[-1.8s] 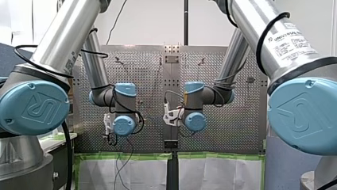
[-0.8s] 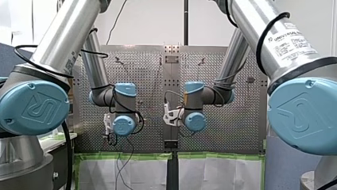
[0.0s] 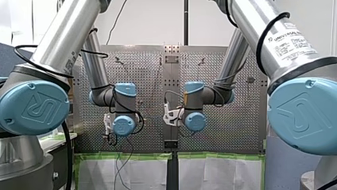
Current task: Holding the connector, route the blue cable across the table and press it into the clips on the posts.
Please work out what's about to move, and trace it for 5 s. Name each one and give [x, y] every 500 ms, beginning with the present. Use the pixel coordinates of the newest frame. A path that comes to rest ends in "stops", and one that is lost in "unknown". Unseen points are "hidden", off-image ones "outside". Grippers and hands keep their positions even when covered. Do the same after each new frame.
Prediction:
thin blue cable with connector: [120, 169] [120, 169] [120, 169] [120, 169] [118, 167] [116, 166] [117, 167] [117, 165] [118, 162] [117, 156] [117, 151]
robot's left gripper: [137, 115] [137, 115] [137, 115] [137, 115] [137, 115] [137, 115] [137, 117] [139, 116] [137, 100] [134, 88] [134, 75]
robot's right gripper: [180, 113] [180, 113] [180, 113] [180, 113] [179, 125] [180, 135] [180, 135] [176, 131] [162, 104] [156, 79] [155, 72]

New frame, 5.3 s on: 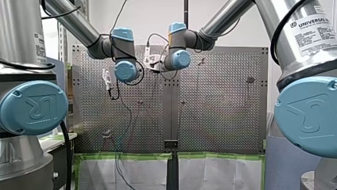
thin blue cable with connector: [117, 148] [112, 144] [111, 141] [105, 140] [97, 141] [94, 143] [99, 143] [100, 142] [102, 141] [106, 141] [103, 141]
robot's left gripper: [135, 71] [127, 71] [120, 67] [109, 61] [100, 62] [98, 59] [102, 60] [104, 62] [107, 61] [108, 63] [104, 64]
robot's right gripper: [153, 69] [151, 65] [149, 57] [146, 55] [142, 52] [138, 55] [138, 56] [140, 54] [144, 55] [149, 56] [151, 54]

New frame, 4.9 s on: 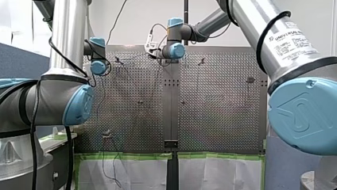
thin blue cable with connector: [103, 141] [101, 141] [104, 142] [109, 141] [107, 139] [107, 139] [108, 138] [108, 138] [107, 138] [109, 139] [112, 140]
robot's left gripper: [105, 63] [99, 69] [103, 72] [107, 69] [114, 61] [121, 60] [125, 56] [128, 61] [126, 62] [124, 67] [126, 79]
robot's right gripper: [151, 54] [150, 55] [148, 58] [149, 59] [151, 61] [151, 61] [151, 62] [151, 62] [151, 62] [150, 64] [151, 73]

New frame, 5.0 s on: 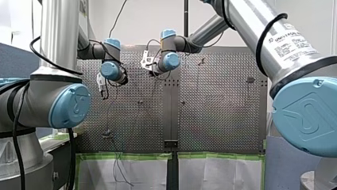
thin blue cable with connector: [112, 140] [111, 139] [110, 136] [112, 134] [113, 130] [115, 126] [118, 124] stops
robot's left gripper: [126, 79] [127, 91] [128, 99] [129, 100] [129, 106] [130, 102] [130, 100] [130, 95] [127, 99] [130, 100] [132, 98]
robot's right gripper: [151, 73] [154, 85] [157, 93] [158, 101] [162, 101] [165, 101] [168, 100] stops

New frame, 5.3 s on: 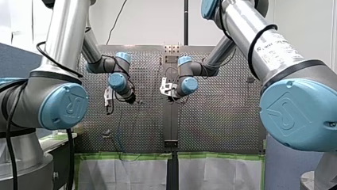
thin blue cable with connector: [119, 123] [120, 121] [120, 121] [120, 120] [120, 120] [121, 119] [122, 118] [124, 116] [127, 112] [129, 106] [130, 105]
robot's left gripper: [134, 98] [147, 95] [148, 96] [150, 100] [151, 104] [150, 103] [150, 102] [151, 93] [149, 80] [148, 63] [151, 61]
robot's right gripper: [170, 98] [170, 97] [171, 96] [171, 96] [171, 96] [172, 96] [172, 94] [173, 80] [174, 64] [175, 54] [177, 59]

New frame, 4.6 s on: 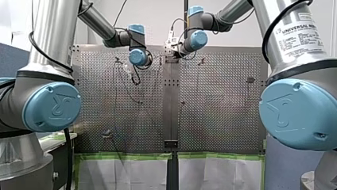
robot's left gripper: [148, 59] [151, 62] [152, 63] [150, 63] [149, 65] [149, 65] [152, 64] [156, 56] [165, 51] [167, 53] [170, 54]
robot's right gripper: [175, 55] [177, 58] [181, 57] [186, 60] [188, 61] [188, 61] [188, 60] [189, 59] stops

